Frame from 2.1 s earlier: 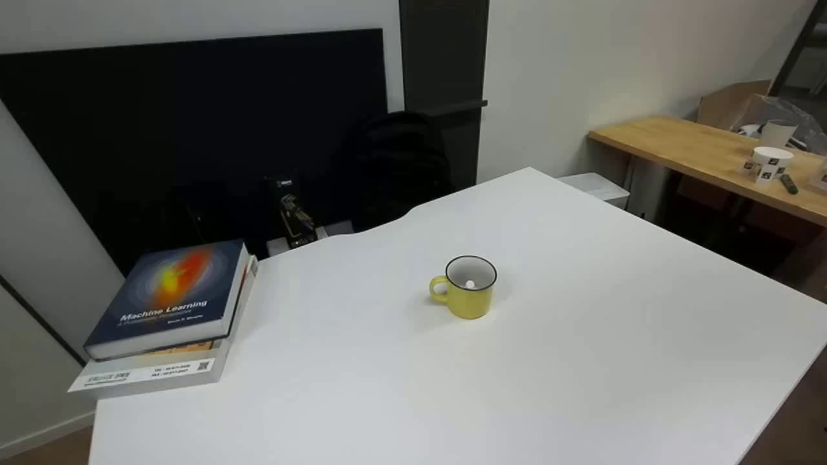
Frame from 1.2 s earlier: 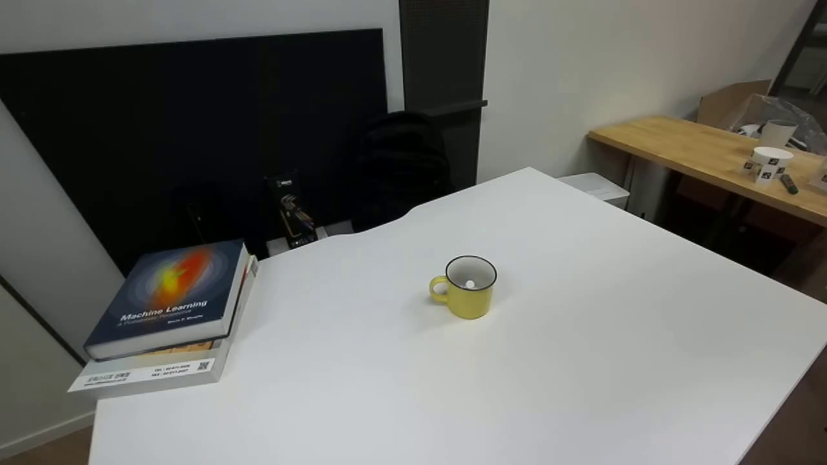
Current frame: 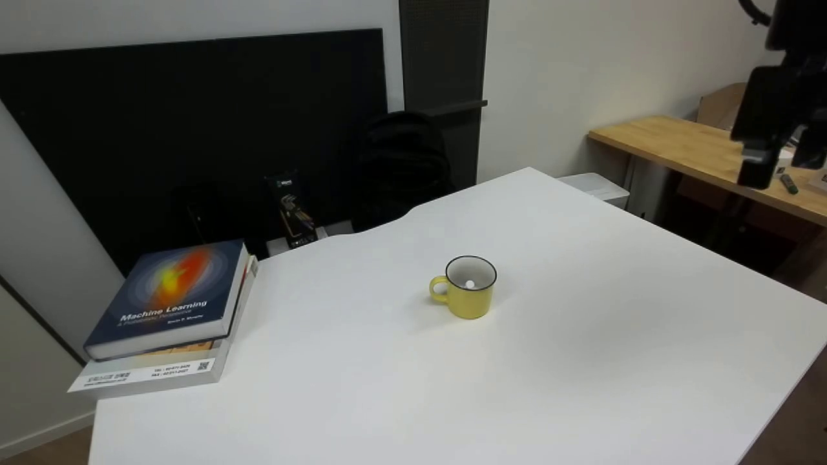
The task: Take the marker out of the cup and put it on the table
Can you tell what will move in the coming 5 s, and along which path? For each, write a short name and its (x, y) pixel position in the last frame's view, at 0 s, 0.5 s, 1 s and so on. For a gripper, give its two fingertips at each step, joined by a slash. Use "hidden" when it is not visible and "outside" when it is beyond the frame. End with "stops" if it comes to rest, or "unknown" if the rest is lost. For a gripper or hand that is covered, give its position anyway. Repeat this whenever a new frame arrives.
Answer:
gripper: (803, 164)/(753, 182) (726, 183)/(664, 190) (672, 190)/(608, 194) (612, 195)/(553, 200) (572, 193)/(516, 200) (544, 195)/(490, 201) (525, 200)/(470, 205) (501, 205)/(447, 206) (499, 215)/(446, 217) (499, 215)/(446, 218) (513, 238)/(460, 242)

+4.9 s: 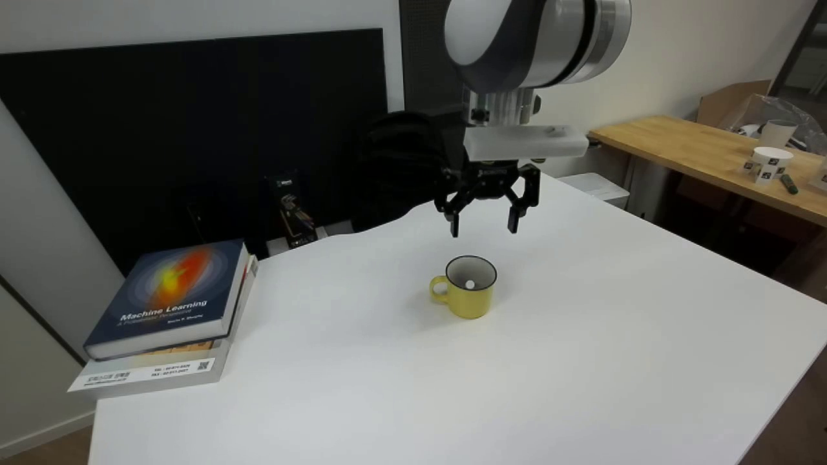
white marker with blue cap: (469, 292) (469, 292) (469, 292) (469, 292) (469, 292) (469, 292) (469, 292) (472, 290) (475, 288) (475, 275) (474, 248)
gripper: (509, 230)/(456, 234) (516, 252)/(465, 256) (509, 259)/(460, 264) (505, 265)/(457, 269) (503, 272)/(456, 278) (502, 277)/(456, 285) (501, 275)/(454, 283) (491, 282)/(465, 287) (481, 283)/(473, 285) (482, 267)/(473, 269) (482, 245)/(473, 247)

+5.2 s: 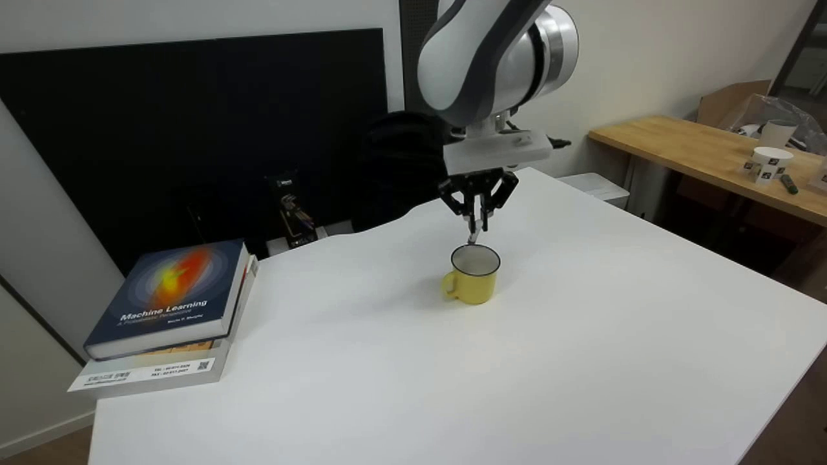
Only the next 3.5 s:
white marker with blue cap: (474, 234) (456, 228) (432, 265) (419, 304) (426, 326) (442, 336) (446, 346) (446, 346)
gripper: (482, 228)/(472, 230) (466, 213)/(456, 214) (441, 255)/(431, 255) (427, 302)/(418, 305) (432, 332)/(424, 336) (486, 353)/(469, 362) (519, 343)/(481, 362) (496, 279)/(450, 296)

